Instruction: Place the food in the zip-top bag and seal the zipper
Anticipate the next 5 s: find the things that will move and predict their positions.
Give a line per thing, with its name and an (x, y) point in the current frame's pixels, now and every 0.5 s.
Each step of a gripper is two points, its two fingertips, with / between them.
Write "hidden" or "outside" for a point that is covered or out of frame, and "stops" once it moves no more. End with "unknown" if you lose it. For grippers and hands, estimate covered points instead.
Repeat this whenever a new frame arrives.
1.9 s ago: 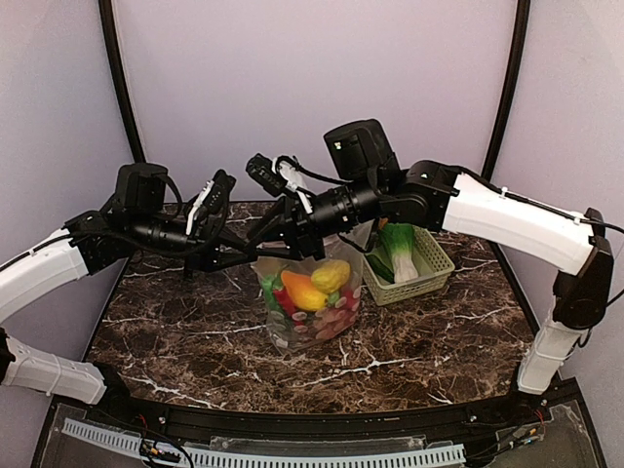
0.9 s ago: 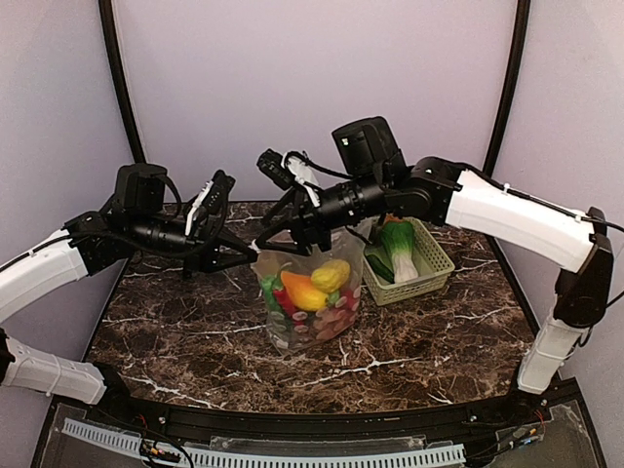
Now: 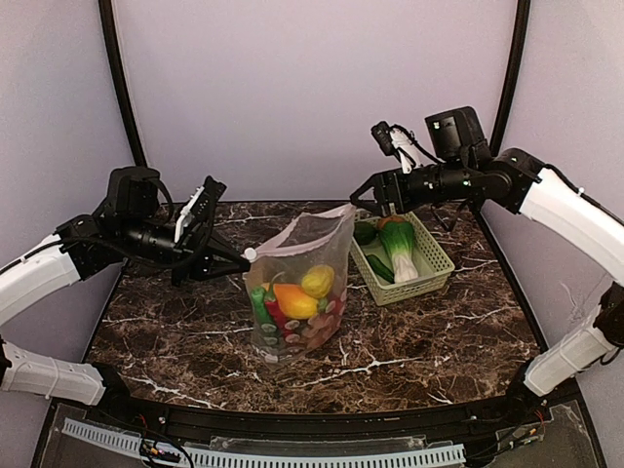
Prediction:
clear zip-top bag with toy food: (299, 285) (315, 302) (322, 311) (322, 312) (323, 312) (323, 312) (323, 310) (328, 305) (335, 304) (330, 310) (328, 314)
left gripper: (250, 263)/(250, 267) (261, 300)/(260, 304) (262, 307)/(261, 311) (262, 307)/(261, 311) (262, 307)/(261, 310) (262, 304)/(261, 308) (261, 297)/(260, 301) (261, 277)/(261, 281) (264, 257)/(263, 261) (263, 271)/(262, 275) (259, 278)/(258, 282)
right gripper: (351, 197)/(352, 202) (358, 216)/(359, 221) (374, 238)/(375, 242) (379, 258)/(381, 263) (379, 268)/(380, 273) (378, 276)/(379, 280) (379, 273)/(381, 278) (386, 255)/(387, 260) (388, 224)/(386, 234) (342, 212)/(334, 234) (272, 236)/(266, 259)

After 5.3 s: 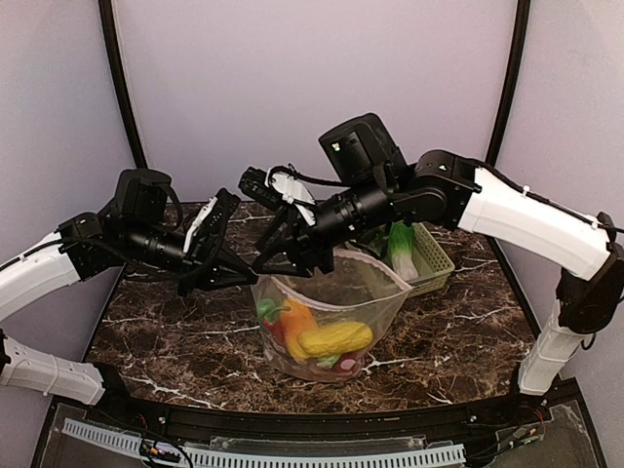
left gripper: (257, 278)/(256, 282) (255, 276)/(254, 280) (255, 276)/(254, 280) (255, 273)/(255, 277) (255, 267)/(255, 271) (255, 265)/(255, 268) (255, 263)/(255, 267) (255, 261)/(255, 265) (254, 257)/(254, 261) (255, 254)/(255, 258) (255, 251)/(255, 255)
right gripper: (256, 246)/(252, 269) (255, 261)/(252, 276) (254, 266)/(255, 271) (254, 264)/(256, 269) (254, 260)/(256, 265) (255, 258)/(256, 263) (259, 257)/(260, 262) (263, 256)/(264, 261) (266, 254)/(267, 259) (269, 252)/(270, 257) (272, 251)/(273, 255)

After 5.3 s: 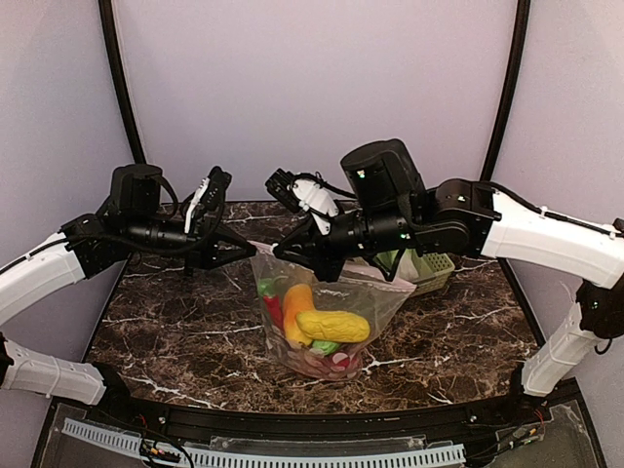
right gripper: (273, 250)/(275, 254) (288, 266)/(289, 271) (280, 257)/(283, 263) (257, 253)/(260, 259) (255, 253)/(257, 259) (259, 254)/(261, 259) (261, 254)/(262, 259) (263, 254)/(265, 259) stops

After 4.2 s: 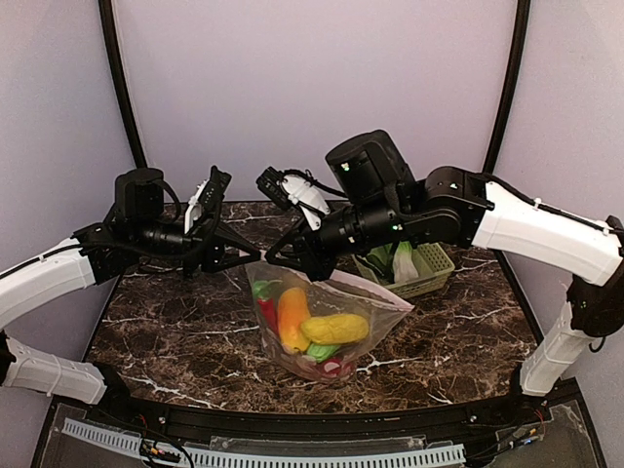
clear zip-top bag with toy food: (322, 315) (323, 314) (324, 313) (322, 313) (320, 314) (317, 315) (316, 316) (315, 316) (315, 316) (312, 308) (311, 293)
left gripper: (260, 254)/(260, 257) (260, 254)/(260, 257) (260, 254)/(260, 257) (259, 255)/(259, 259) (257, 256)/(257, 260) (255, 255)/(255, 259) (255, 255)/(254, 259) (255, 255)/(254, 259) (254, 254)/(253, 258) (262, 233)/(262, 239) (276, 197)/(275, 205)
right gripper: (265, 254)/(267, 259) (266, 254)/(268, 259) (267, 254)/(269, 259) (266, 256)/(268, 261) (264, 258)/(266, 263) (259, 258)/(261, 264) (260, 259)/(262, 265) (296, 261)/(298, 267) (307, 267)/(310, 272) (298, 251)/(300, 257) (298, 225)/(300, 230)

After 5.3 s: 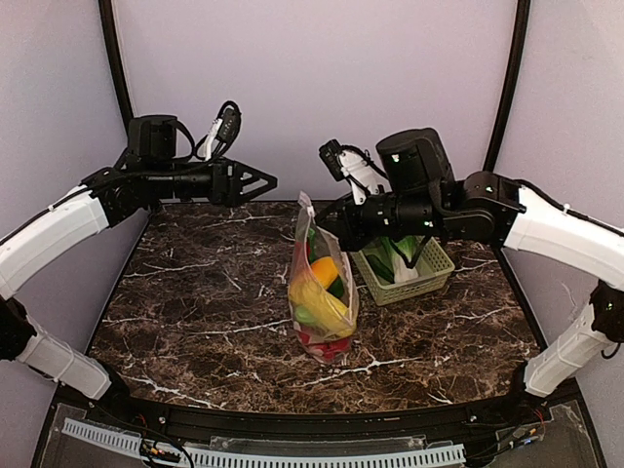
clear zip-top bag with toy food: (321, 285) (317, 282) (319, 285) (316, 285) (314, 285) (312, 284) (310, 283) (308, 281) (300, 282) (297, 287) (307, 297)
left gripper: (277, 179)/(277, 184) (293, 216)/(293, 221) (303, 228)/(302, 233) (300, 221)/(299, 228) (297, 225)/(297, 231) (293, 233)/(293, 237) (287, 234)/(287, 238) (281, 231)/(281, 235) (273, 229)/(273, 233) (269, 217)/(269, 222) (266, 209)/(262, 221)
right gripper: (314, 216)/(316, 221) (304, 214)/(305, 219) (298, 214)/(300, 219) (295, 215)/(297, 220) (293, 215)/(295, 220) (294, 215)/(296, 220) (301, 217)/(303, 222) (307, 217)/(309, 222) (312, 214)/(314, 218) (306, 224)/(308, 229) (308, 232)/(309, 236)

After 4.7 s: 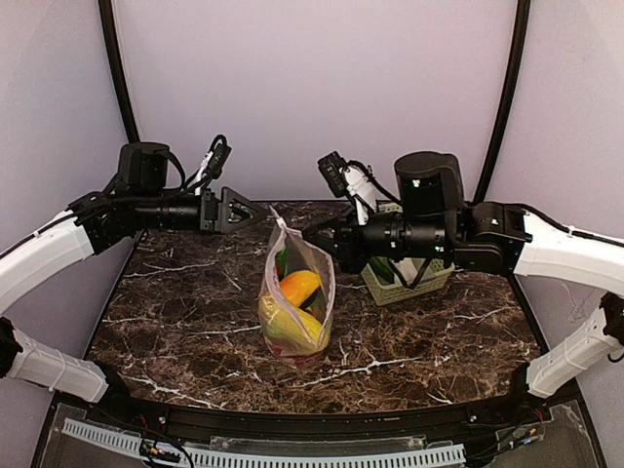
clear zip-top bag with toy food: (296, 291) (317, 302) (318, 301) (319, 301) (318, 301) (321, 297) (320, 292) (315, 288) (315, 287) (318, 286) (324, 287)
left gripper: (268, 211)/(267, 215) (263, 208)/(256, 226) (275, 224)/(269, 239) (284, 228)/(278, 241) (284, 228)/(281, 236) (279, 223)/(279, 228) (278, 218)/(277, 223) (279, 216)/(278, 220) (279, 214)/(278, 219) stops
right gripper: (302, 232)/(303, 237) (314, 232)/(315, 236) (315, 232)/(316, 236) (314, 231)/(315, 236) (312, 232)/(314, 236) (310, 210)/(311, 216) (299, 202)/(300, 208) (280, 217)/(281, 223) (279, 219)/(281, 225) (284, 216)/(286, 221) (293, 220)/(295, 225)

